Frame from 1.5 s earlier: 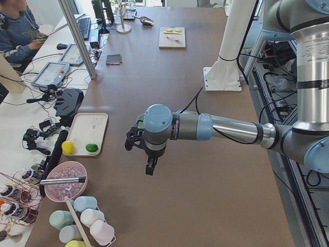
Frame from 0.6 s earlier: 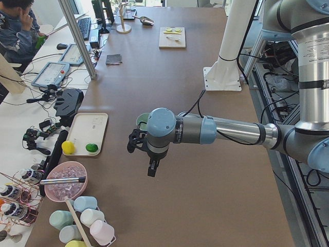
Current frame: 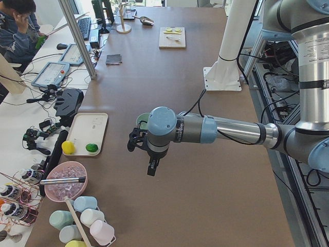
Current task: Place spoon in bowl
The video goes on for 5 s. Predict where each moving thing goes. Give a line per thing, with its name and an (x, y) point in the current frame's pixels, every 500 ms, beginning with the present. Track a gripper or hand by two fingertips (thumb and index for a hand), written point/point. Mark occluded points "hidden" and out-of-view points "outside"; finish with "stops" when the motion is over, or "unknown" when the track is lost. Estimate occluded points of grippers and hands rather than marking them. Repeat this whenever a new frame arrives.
light green bowl: (147, 122) (147, 122) (147, 122) (147, 122) (147, 122) (147, 122) (147, 122) (146, 117) (145, 107) (147, 94) (156, 82)
robot's left gripper: (152, 172)/(158, 153) (153, 172)/(158, 153) (151, 171)/(157, 152) (150, 166)/(155, 148) (144, 150)/(149, 135) (142, 137)/(147, 125) (140, 134)/(146, 124) (140, 136)/(144, 127) (142, 126)/(142, 126) (147, 102)/(147, 101) (159, 82)/(159, 82)
robot's right gripper: (163, 4)/(161, 0) (163, 4)/(161, 0) (164, 5)/(162, 1) (164, 5)/(162, 2) (164, 6)/(162, 3) (164, 6)/(162, 3) (164, 6)/(162, 3) (164, 6)/(162, 3) (164, 5)/(162, 3) (163, 10)/(163, 7) (166, 25)/(167, 21)

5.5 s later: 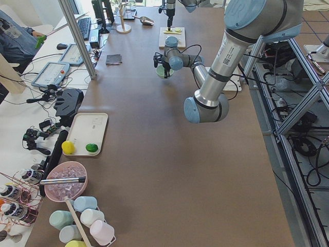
white spoon: (173, 38) hidden hidden hidden hidden hidden hidden hidden (163, 67) stops
hand on the left: outside outside outside outside outside (6, 32)/(10, 33) (11, 35)/(14, 37) (18, 40)/(21, 42) (25, 45)/(27, 48) (28, 47)/(30, 50) (28, 47)/(30, 49)
robot's left gripper: (166, 79)/(166, 78) (167, 78)/(167, 77) (167, 79)/(167, 76) (167, 81)/(166, 72) (167, 81)/(166, 72) (166, 80)/(166, 71) (163, 82)/(163, 73) (153, 96)/(156, 86) (146, 107)/(151, 97) stops
robot's right gripper: (169, 31)/(171, 27) (169, 35)/(171, 30) (169, 37)/(172, 33) (171, 40)/(173, 36) (171, 41)/(173, 38) (171, 40)/(172, 39) (167, 42)/(168, 41) (164, 56)/(164, 55) (160, 65)/(161, 65) (157, 66)/(158, 66) (157, 66)/(160, 63)

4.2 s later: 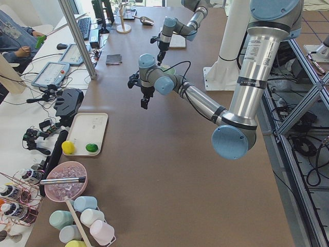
robot's left gripper: (146, 109)/(151, 98) (145, 109)/(151, 98) (144, 110)/(150, 99) (138, 130)/(146, 118) (134, 164)/(144, 148) (152, 184)/(159, 164) (155, 186)/(161, 166) (153, 186)/(160, 166) (147, 183)/(155, 164) (146, 181)/(153, 163) (149, 183)/(155, 165)
robot's right gripper: (158, 66)/(159, 65) (157, 67)/(159, 65) (156, 63)/(160, 59) (154, 43)/(157, 40) (158, 19)/(158, 15) (165, 6)/(164, 2) (168, 4)/(167, 0) stops

